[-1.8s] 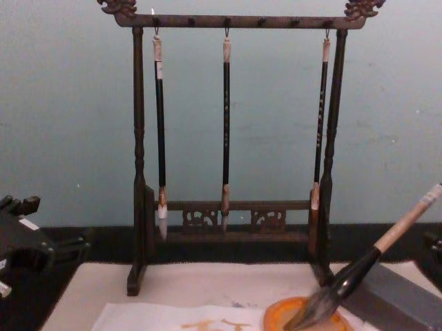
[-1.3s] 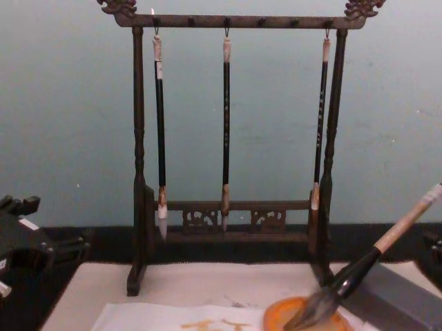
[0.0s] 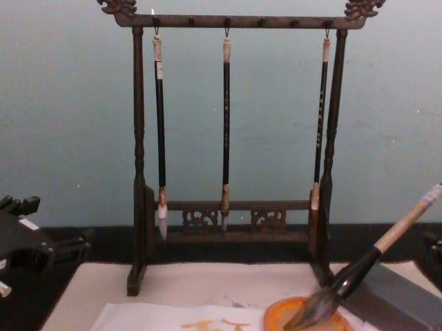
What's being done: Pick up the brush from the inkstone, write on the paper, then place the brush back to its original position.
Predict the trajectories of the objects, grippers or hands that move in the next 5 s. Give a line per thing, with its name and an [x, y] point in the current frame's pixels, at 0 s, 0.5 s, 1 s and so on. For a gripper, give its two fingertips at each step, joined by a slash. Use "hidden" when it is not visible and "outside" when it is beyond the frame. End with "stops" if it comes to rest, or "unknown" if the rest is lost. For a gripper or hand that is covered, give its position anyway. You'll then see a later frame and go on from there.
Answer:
right gripper: [428, 241]/[441, 247] [428, 234]/[441, 246] [428, 228]/[441, 245] [424, 220]/[440, 244] [406, 206]/[435, 237] [392, 195]/[428, 233] [383, 192]/[417, 233] [375, 196]/[409, 236] [375, 198]/[408, 236] [379, 204]/[402, 229] [386, 211]/[394, 221]

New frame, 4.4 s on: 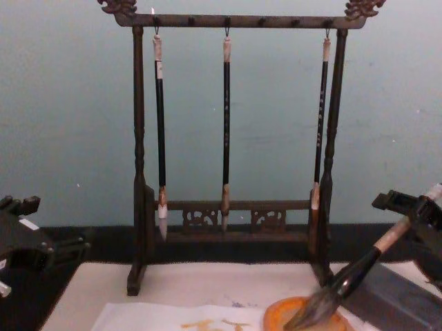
large calligraphy brush: [365, 263] [365, 263] [365, 263] [364, 246] [376, 231] [392, 217] [407, 203] [411, 223] [414, 243] [416, 261] [412, 267]
right gripper: [377, 202]/[403, 232] [385, 211]/[394, 221] [386, 212]/[394, 221] [384, 191]/[391, 201] [392, 168]/[399, 176] [402, 143]/[410, 150] [412, 119]/[420, 123] [410, 138]/[420, 140] [408, 156]/[420, 156] [405, 172]/[420, 170] [400, 180]/[415, 177]

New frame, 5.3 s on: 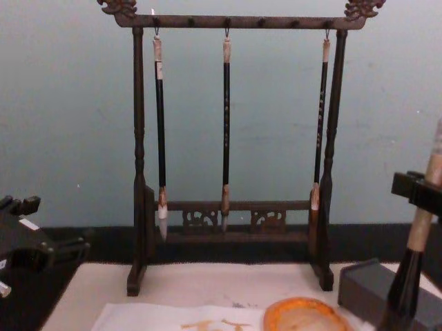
large calligraphy brush: [410, 270] [408, 274] [407, 279] [401, 285] [400, 279] [403, 229] [387, 184] [367, 172] [359, 192] [357, 216] [359, 230]
right gripper: [396, 184]/[412, 181] [394, 188]/[410, 185] [391, 191]/[406, 188] [382, 197]/[397, 192] [380, 190]/[395, 185] [393, 142]/[408, 139] [388, 108]/[399, 109] [375, 105]/[384, 110] [374, 132]/[382, 140] [376, 160]/[383, 169] [378, 174]/[386, 184]

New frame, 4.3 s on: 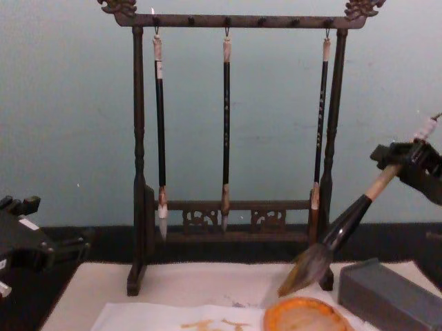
large calligraphy brush: [356, 210] [358, 224] [361, 238] [361, 247] [360, 248] [359, 253] [360, 260] stops
right gripper: [375, 154]/[383, 163] [377, 168]/[385, 178] [379, 183]/[387, 192] [380, 192]/[388, 202] [379, 194]/[387, 204] [375, 189]/[388, 207] [369, 182]/[393, 215] [368, 181]/[396, 219] [369, 183]/[397, 221] [384, 187]/[412, 224] [400, 191]/[426, 227]

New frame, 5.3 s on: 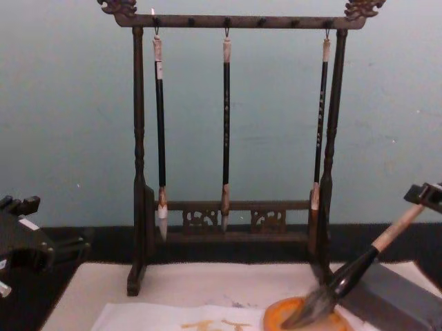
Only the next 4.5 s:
right gripper: [409, 194]/[435, 229] [402, 208]/[422, 231] [395, 222]/[409, 233] [388, 236]/[396, 234] stops

